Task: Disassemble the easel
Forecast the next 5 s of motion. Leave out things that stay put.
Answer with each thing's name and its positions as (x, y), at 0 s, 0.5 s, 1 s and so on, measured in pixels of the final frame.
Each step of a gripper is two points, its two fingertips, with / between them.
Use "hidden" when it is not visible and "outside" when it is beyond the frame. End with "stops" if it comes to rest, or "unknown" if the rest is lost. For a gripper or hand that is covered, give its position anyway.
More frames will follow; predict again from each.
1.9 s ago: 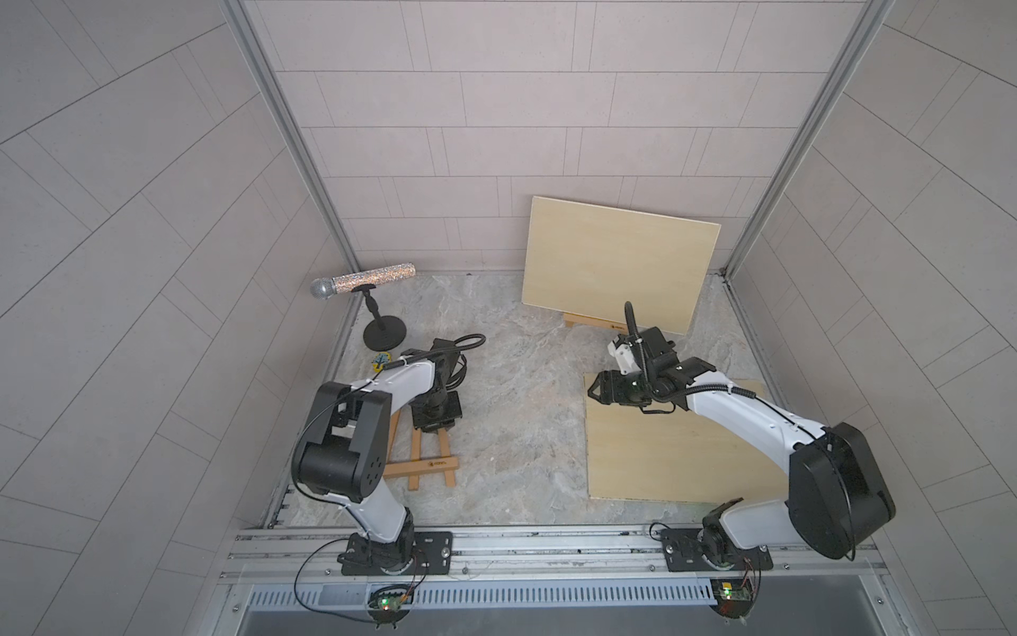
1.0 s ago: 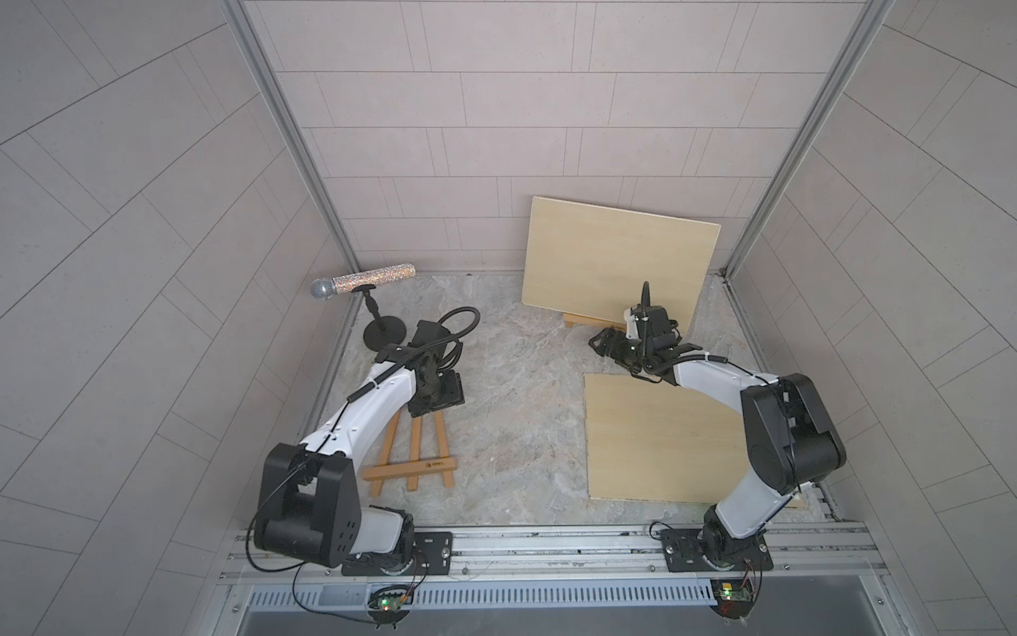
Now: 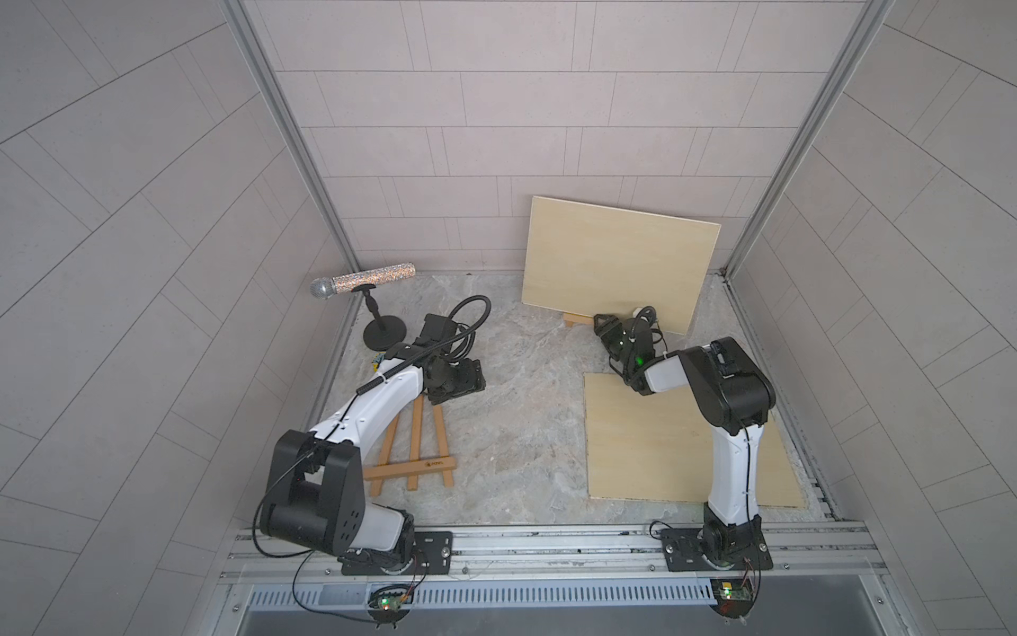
light plywood board: (615, 266) (614, 264) (613, 264) (611, 265) (590, 274) (553, 293) (532, 305) stops
small wooden easel: (607, 285) (607, 283) (607, 283) (606, 284) (587, 294) (553, 311) (535, 321) stops
left gripper: (483, 386)/(475, 367) (483, 386)/(475, 367) (483, 386)/(475, 367) (483, 386)/(475, 367) (481, 386)/(474, 366) (468, 389)/(462, 368) (455, 386)/(449, 364) (450, 375)/(443, 353) (451, 350)/(446, 336) (453, 331)/(450, 324) (457, 326)/(454, 320)
right gripper: (599, 329)/(596, 316) (600, 328)/(598, 316) (601, 327)/(599, 316) (600, 326)/(598, 317) (586, 335)/(583, 328) (561, 356)/(559, 348) (549, 366)/(547, 358) (558, 368)/(552, 357) (582, 362)/(575, 351) (594, 351)/(588, 343) (593, 340)/(587, 332)

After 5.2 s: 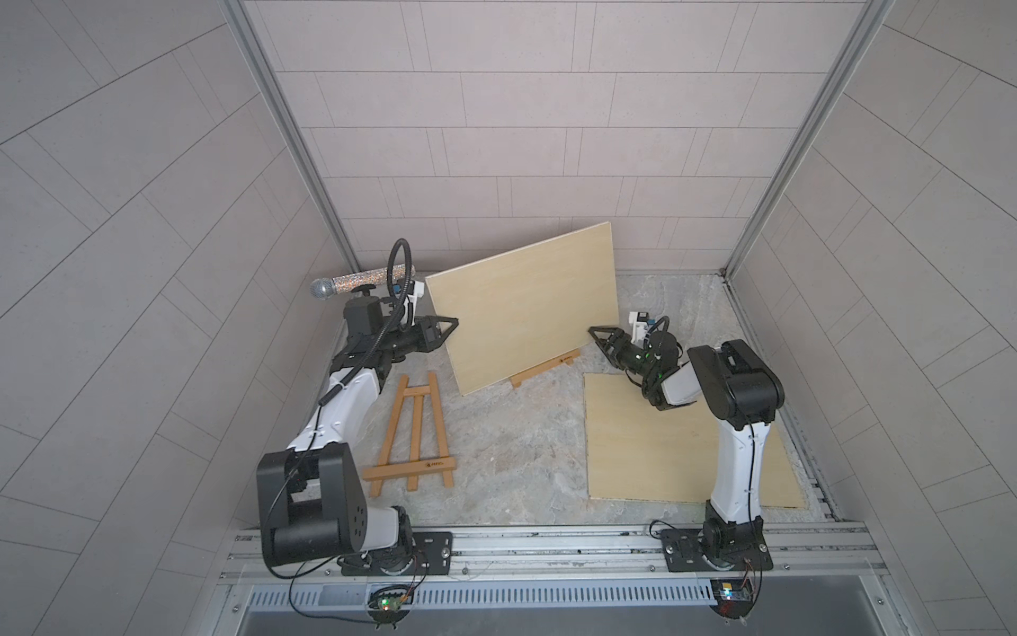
light plywood board: (531, 305) (504, 283) (504, 283) (504, 283) (504, 283) (504, 283) (507, 282) (515, 285) (542, 300) (577, 335) (593, 358)
small wooden easel: (532, 323) (518, 312) (518, 312) (518, 312) (516, 312) (515, 312) (515, 312) (518, 312) hidden (518, 312) (518, 312)
left gripper: (459, 324)/(456, 320) (451, 313)/(448, 308) (451, 316)/(448, 312) (451, 316)/(448, 311) (451, 315)/(448, 310) (452, 314)/(449, 309) (456, 312)/(453, 307) (461, 315)/(459, 310) (482, 326)/(479, 321) (508, 356)/(507, 351) (526, 375)/(524, 370)
right gripper: (593, 335)/(588, 328) (593, 326)/(590, 318) (575, 313)/(570, 305) (563, 303)/(560, 295) (560, 293)/(557, 287) (558, 289)/(556, 283) (561, 288)/(558, 283) (572, 291)/(569, 285) (600, 305)/(597, 299) (637, 343)/(634, 337) (641, 375)/(638, 368)

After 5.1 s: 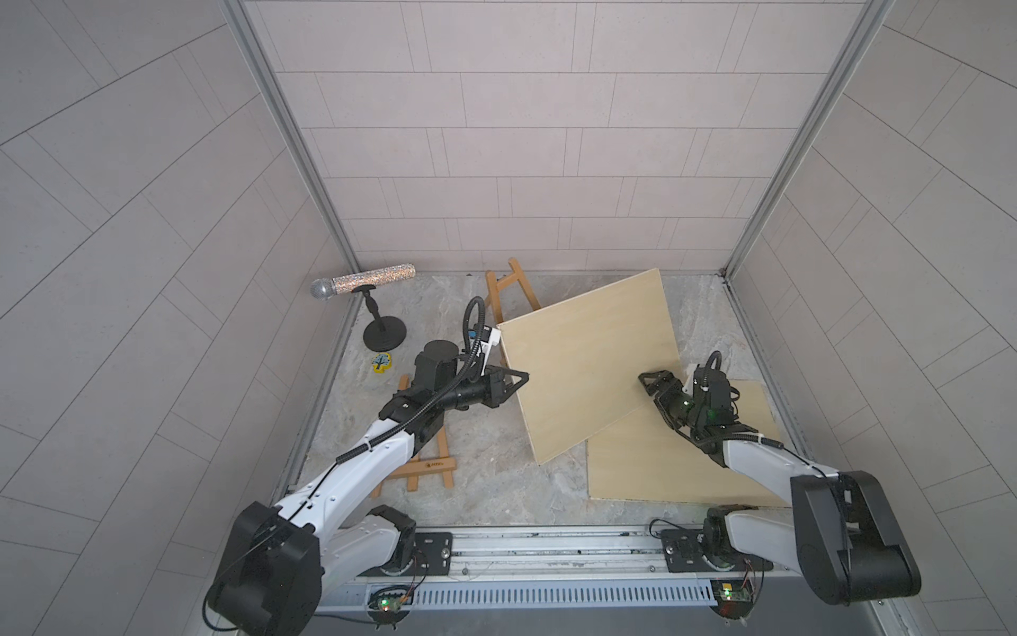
light plywood board: (596, 363) (615, 384) (630, 406) (634, 410) (640, 415) (656, 428) (668, 437) (678, 437) stops
left gripper: (529, 378)/(528, 374) (540, 388)/(539, 384) (548, 398)/(546, 393) (552, 399)/(551, 394) (558, 400)/(557, 395) (568, 410)/(567, 405) (577, 417)/(575, 412) (588, 417)/(586, 412) (598, 415)/(596, 410) (599, 413)/(597, 408) (597, 411)/(594, 401)
right gripper: (642, 382)/(639, 374) (635, 369)/(630, 360) (634, 336)/(624, 327) (623, 325)/(612, 321) (624, 342)/(613, 343) (631, 351)/(620, 354) (630, 340)/(617, 340) stops

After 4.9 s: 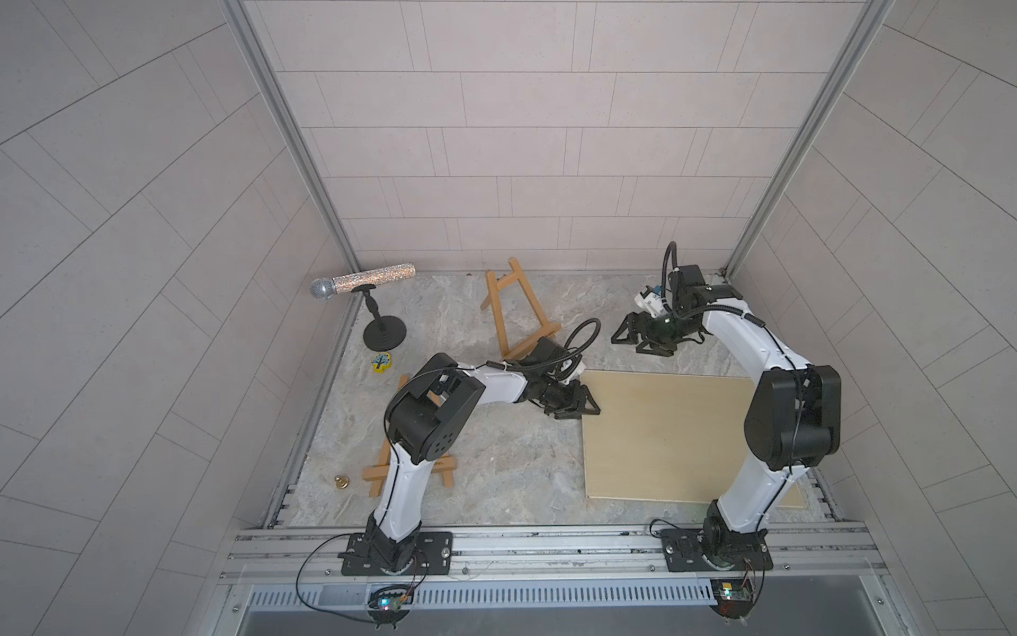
small wooden easel: (518, 312) (518, 312) (518, 312) (518, 312) (517, 312) (513, 308) (514, 313) (519, 327) (525, 341) (529, 360) (531, 395)
left gripper: (601, 413)/(597, 405) (584, 412)/(579, 397) (555, 413)/(553, 397) (518, 411)/(521, 397) (501, 409)/(508, 397) (494, 407)/(503, 396) (480, 398)/(489, 386) (485, 388)/(492, 374) (495, 378)/(498, 362) (505, 376)/(505, 359) (513, 403)/(514, 388)
right gripper: (628, 345)/(612, 342) (622, 353)/(606, 350) (595, 350)/(580, 345) (555, 341)/(540, 330) (538, 331)/(525, 320) (534, 323)/(525, 314) (535, 325)/(529, 318) (541, 337)/(534, 330) (548, 351)/(540, 344) (553, 370)/(545, 362) (554, 405)/(547, 397)

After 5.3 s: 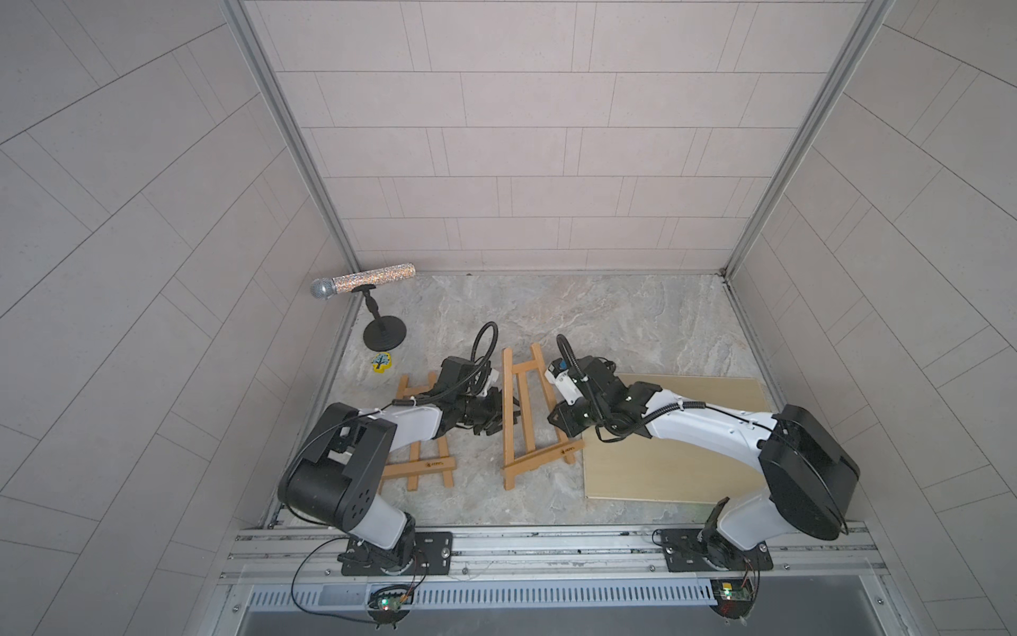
left gripper: (518, 420)/(520, 405) (495, 424)/(499, 409) (484, 404)/(490, 391) (481, 405)/(488, 392) (476, 401)/(480, 389) (458, 392)/(446, 384) (444, 386)/(423, 380) (441, 377)/(418, 369) (443, 361)/(403, 361) (441, 359)/(381, 367) (440, 358)/(380, 367)
right gripper: (555, 426)/(548, 418) (554, 426)/(546, 418) (550, 428)/(542, 419) (547, 431)/(537, 418) (558, 424)/(545, 408) (604, 389)/(595, 371) (643, 376)/(637, 356) (656, 391)/(654, 369) (651, 390)/(651, 367) stops

